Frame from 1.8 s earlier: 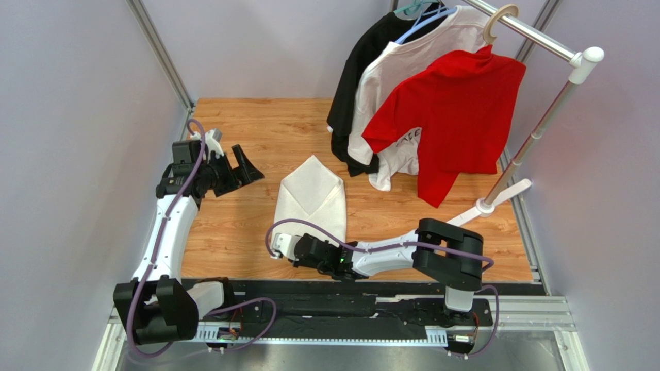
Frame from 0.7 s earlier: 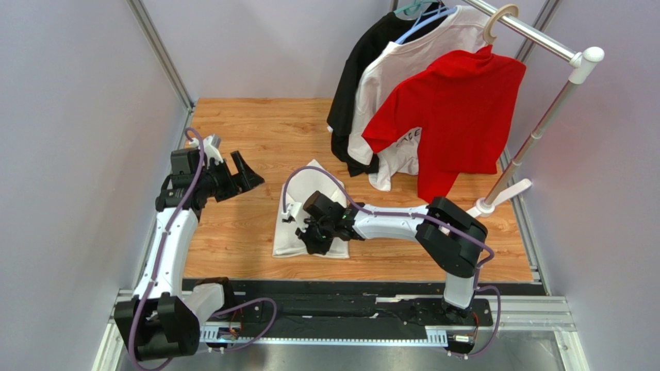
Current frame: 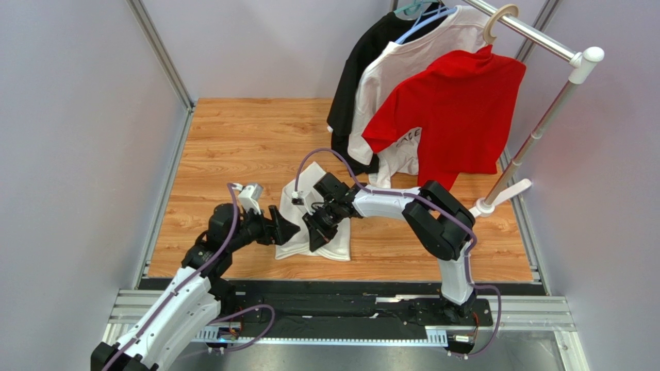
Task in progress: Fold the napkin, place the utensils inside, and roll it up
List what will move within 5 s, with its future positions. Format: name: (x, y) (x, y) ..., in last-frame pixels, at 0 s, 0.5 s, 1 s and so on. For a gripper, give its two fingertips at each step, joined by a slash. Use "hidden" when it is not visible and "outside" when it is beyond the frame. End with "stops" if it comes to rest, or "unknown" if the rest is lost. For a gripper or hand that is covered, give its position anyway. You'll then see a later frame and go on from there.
robot's left gripper: (280, 224)/(298, 226) (290, 237)/(304, 242) (300, 235)/(310, 241) (299, 236)/(309, 241) (301, 242)/(311, 247) (298, 244)/(307, 247) (303, 245)/(303, 245) stops
robot's right gripper: (311, 249)/(311, 249) (311, 249)/(311, 249) (311, 247)/(311, 247) (312, 246)/(312, 246) (313, 245)/(313, 245) (313, 244)/(313, 244) (312, 243)/(315, 241) (334, 233)/(345, 226) (328, 253)/(339, 232) (328, 259)/(335, 238) (323, 247)/(327, 237)

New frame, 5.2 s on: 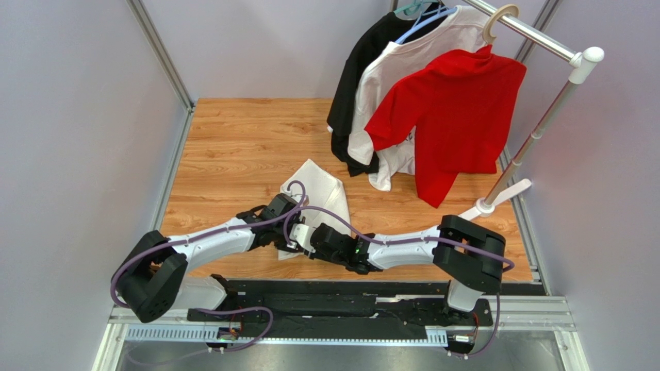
white cloth napkin: (313, 211) (308, 219) (304, 226) (306, 227) (311, 226) (315, 223) (318, 222) (318, 222) (318, 222) (319, 221) (323, 218)
robot's left gripper: (303, 250)/(303, 250) (287, 248)/(297, 249) (264, 244)/(282, 244) (259, 232)/(276, 230) (271, 233)/(286, 233) (295, 236)/(307, 243) (303, 246)/(315, 254) (308, 247)/(319, 257) (310, 250)/(316, 254) (312, 253)/(312, 253) (318, 248)/(318, 248)
robot's right gripper: (323, 247)/(326, 240) (314, 253)/(314, 253) (304, 262)/(304, 262) (310, 263)/(310, 263) (320, 261)/(320, 261) (324, 257)/(324, 257) (328, 255)/(328, 255) (329, 255)/(329, 255) (329, 255)/(329, 255) (328, 254)/(330, 253) (338, 239)/(345, 236)

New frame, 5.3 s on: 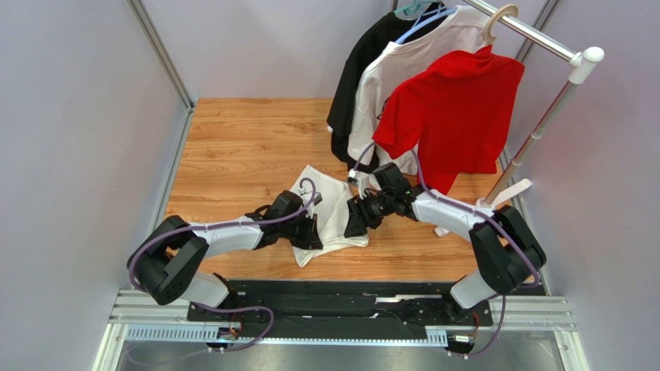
robot's left gripper: (321, 246)/(321, 246) (321, 246)/(321, 246) (322, 247)/(322, 247) (323, 249)/(323, 249) (320, 247)/(325, 247) (297, 239)/(308, 241) (294, 239)/(308, 246) (296, 242)/(311, 249) (300, 245)/(305, 248) (300, 244)/(300, 244) (300, 245)/(300, 245)
robot's right gripper: (345, 235)/(352, 229) (344, 245)/(352, 234) (329, 250)/(335, 235) (331, 243)/(335, 234) (329, 240)/(329, 239) stops

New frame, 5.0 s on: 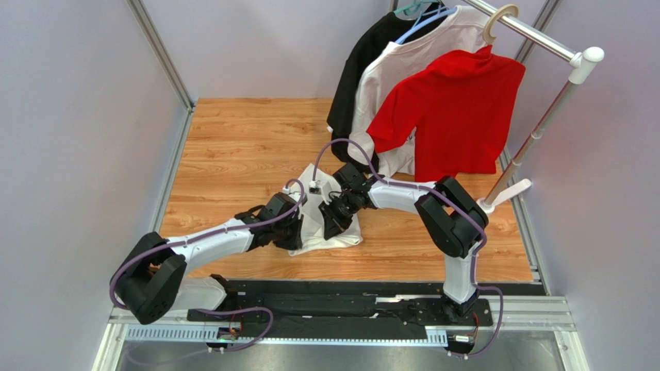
robot's right gripper: (326, 238)/(326, 238) (328, 241)/(331, 236) (343, 239)/(352, 227) (350, 248)/(360, 236) (355, 239)/(355, 239) (352, 237)/(352, 237) (354, 234)/(354, 234) (350, 234)/(358, 227) (333, 234)/(343, 218) (315, 247)/(322, 228) (315, 251)/(320, 233)

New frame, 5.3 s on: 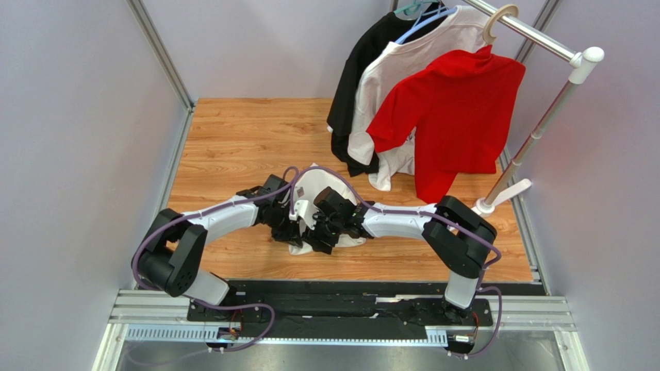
robot's left gripper: (301, 245)/(301, 245) (294, 241)/(300, 241) (274, 236)/(295, 235) (276, 247)/(295, 245) (282, 245)/(293, 244) (282, 247)/(290, 246) (279, 244)/(293, 241) (273, 246)/(292, 243) (278, 247)/(296, 244) (283, 244)/(299, 241) (288, 244)/(295, 243)
robot's right gripper: (314, 249)/(318, 234) (315, 247)/(317, 239) (313, 247)/(316, 240) (313, 247)/(315, 240) (312, 247)/(315, 241) (311, 248)/(312, 244) (310, 250)/(311, 246) (311, 251)/(312, 248) stops

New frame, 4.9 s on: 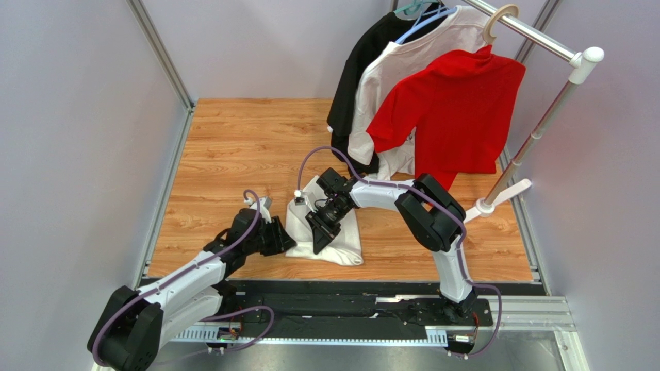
robot's right gripper: (316, 252)/(316, 251) (316, 253)/(317, 251) (322, 236)/(334, 225) (312, 263)/(320, 240) (307, 264)/(310, 250) (308, 258)/(310, 246) (307, 256)/(308, 253) (307, 257)/(307, 254) (306, 259)/(307, 256) (308, 255)/(308, 254) (310, 253)/(311, 252)

